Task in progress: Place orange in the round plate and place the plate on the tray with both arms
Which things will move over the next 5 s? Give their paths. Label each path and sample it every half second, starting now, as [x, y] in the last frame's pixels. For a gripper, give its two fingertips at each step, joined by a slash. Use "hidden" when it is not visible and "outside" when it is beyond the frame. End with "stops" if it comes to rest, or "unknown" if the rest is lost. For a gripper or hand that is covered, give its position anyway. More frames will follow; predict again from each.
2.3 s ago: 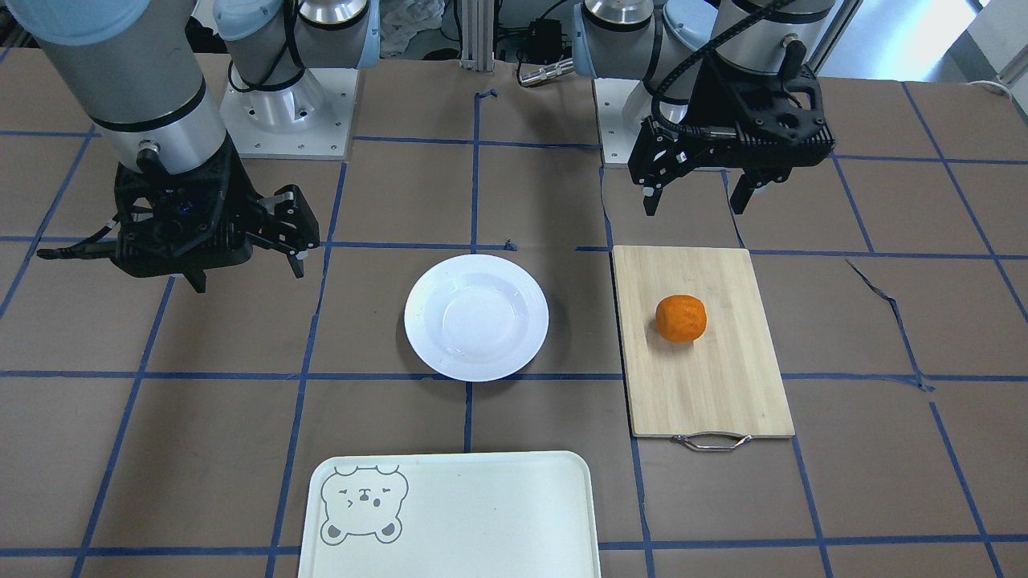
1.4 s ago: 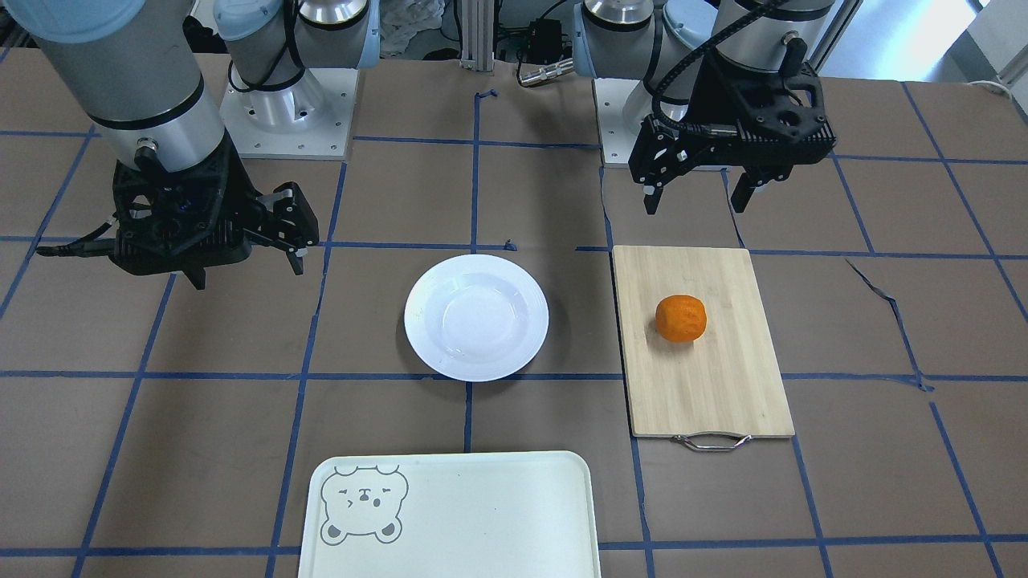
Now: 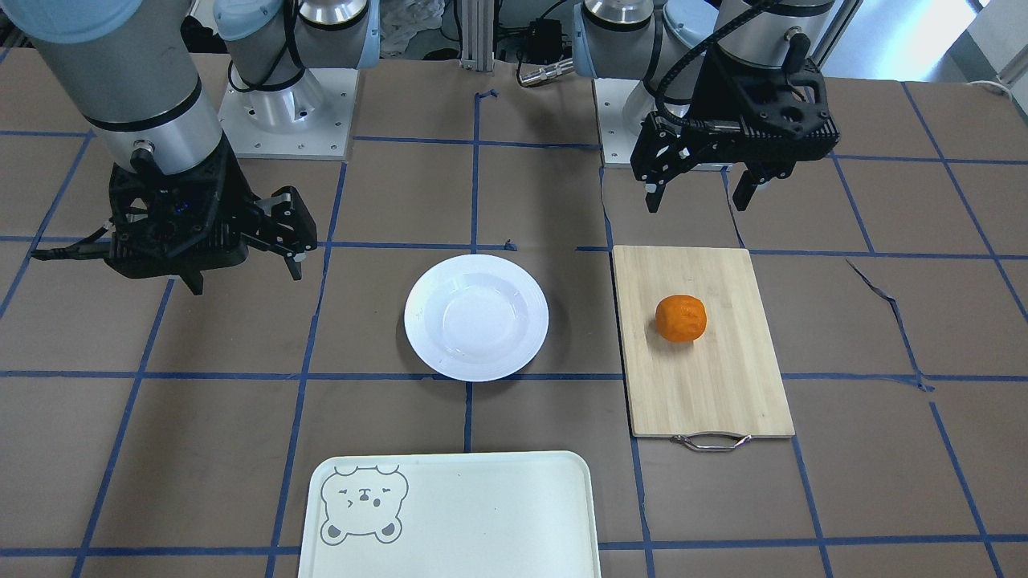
orange: [681, 318] [681, 318] [681, 318] [681, 318] [681, 318] [681, 318] [680, 318] [679, 319] [672, 320] [642, 318] [560, 307]
robot's left gripper: [735, 203]/[655, 207] [735, 203]/[655, 206] [733, 206]/[654, 210] [717, 228]/[645, 233] [715, 261]/[651, 268] [721, 293]/[661, 300] [718, 308]/[660, 315] [709, 305]/[654, 312] [701, 307]/[657, 313] [663, 300]/[620, 304] [560, 275]/[518, 282]
robot's right gripper: [295, 273]/[205, 287] [296, 274]/[206, 287] [298, 273]/[208, 287] [297, 274]/[207, 287] [296, 275]/[207, 289] [295, 275]/[205, 289] [295, 277]/[206, 290] [272, 280]/[182, 291] stops

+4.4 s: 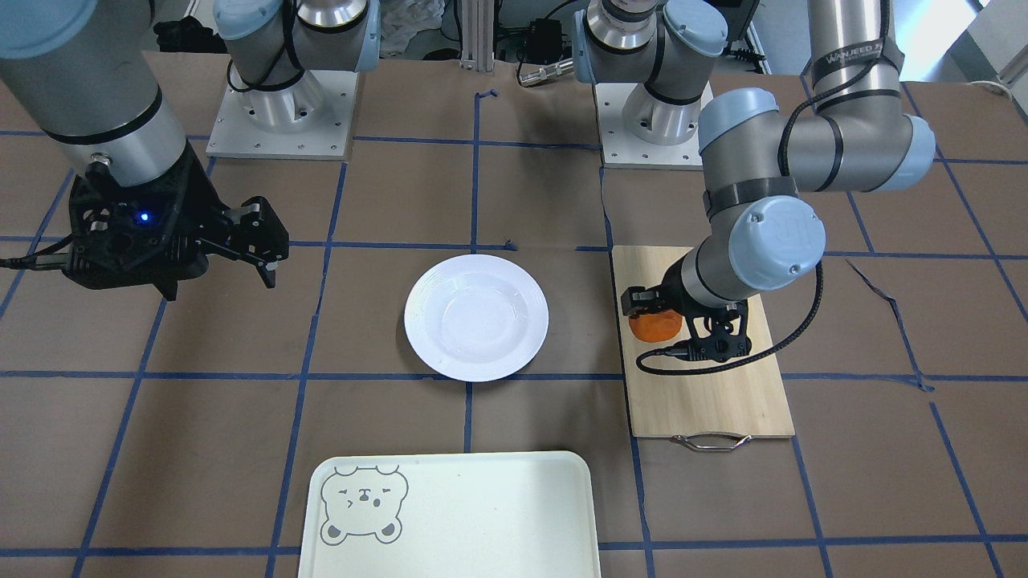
orange: [654, 320] [572, 308] [511, 300] [502, 301] [493, 302] [488, 302] [488, 302] [488, 302] [488, 302] [495, 295] [504, 292]
robot's left gripper: [674, 303]/[632, 308] [570, 274]/[528, 281] [527, 288]/[487, 296] [513, 303]/[473, 311] [525, 306]/[469, 317] [584, 292]/[519, 306] [656, 204]/[583, 218] [693, 189]/[616, 198] [710, 223]/[634, 235] [716, 211]/[639, 224] [719, 210]/[642, 224]
robot's right gripper: [269, 281]/[178, 292] [269, 284]/[179, 295] [276, 289]/[189, 299] [291, 297]/[208, 309] [334, 312]/[264, 326] [386, 308]/[331, 321] [426, 304]/[379, 318] [444, 306]/[401, 317] [446, 309]/[419, 316] [444, 310]/[439, 311] [452, 304]/[448, 304]

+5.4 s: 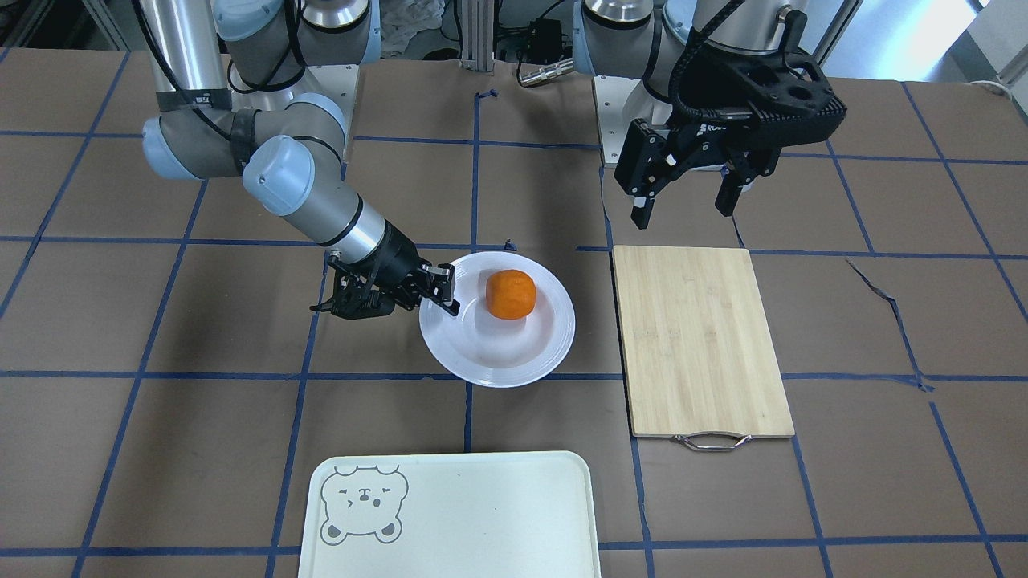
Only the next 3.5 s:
orange: [511, 294] [507, 385] [503, 477] [499, 555] stops
white round plate: [496, 318] [486, 395] [476, 473] [468, 540] [472, 541] stops
robot's right gripper: [457, 311]/[453, 312] [441, 396]/[437, 396] [429, 504]/[425, 503] [423, 535]/[418, 533] [385, 553]/[338, 532] [267, 499]/[196, 487] [251, 328]/[164, 327] [284, 201]/[196, 204]

